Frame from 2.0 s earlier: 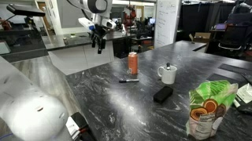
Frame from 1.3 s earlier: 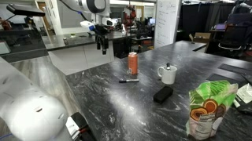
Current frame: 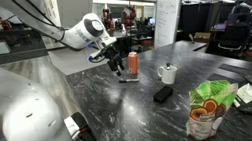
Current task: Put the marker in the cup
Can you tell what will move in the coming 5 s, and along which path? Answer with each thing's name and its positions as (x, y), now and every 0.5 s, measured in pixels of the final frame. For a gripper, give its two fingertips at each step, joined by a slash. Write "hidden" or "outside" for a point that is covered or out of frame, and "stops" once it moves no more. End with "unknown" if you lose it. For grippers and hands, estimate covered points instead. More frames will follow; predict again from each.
marker with black cap: (129, 81) (129, 81) (129, 81) (129, 81) (129, 81) (129, 80) (129, 77) (128, 68) (133, 55) (139, 48) hidden
gripper: (120, 75)/(123, 69) (124, 75)/(124, 68) (121, 80)/(122, 73) (121, 82)/(121, 75) (122, 83)/(122, 78) (123, 81)/(123, 80) (122, 79)/(123, 78) (121, 70)/(121, 69) (126, 53)/(126, 52) (138, 47)/(138, 45) (134, 43)/(135, 41)

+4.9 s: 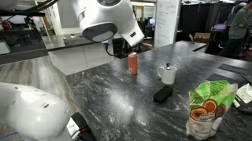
marker with black cap: hidden hidden hidden hidden hidden hidden (172, 63) (171, 62) (172, 60) (174, 56) (173, 49)
gripper: (134, 43)/(135, 41) (134, 42)/(135, 41) (142, 39)/(143, 37) (156, 37)/(158, 36) (165, 46)/(167, 45) (164, 53)/(166, 53) (168, 53)/(169, 52) (167, 52)/(169, 52) (168, 54)/(169, 54) (171, 51)/(172, 51) (164, 40)/(166, 39)

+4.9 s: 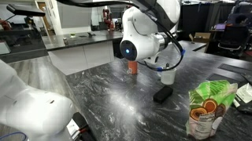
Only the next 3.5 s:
marker with black cap: (175, 48) (169, 53) (164, 58) (161, 62) (164, 64) (166, 67) (167, 71) (167, 71)
gripper: (169, 41)/(171, 40) (154, 47)/(155, 46) (156, 53)/(158, 53) (156, 55)/(157, 54) (160, 56)/(162, 56) (161, 56)/(167, 54) (153, 56)/(166, 52) unknown

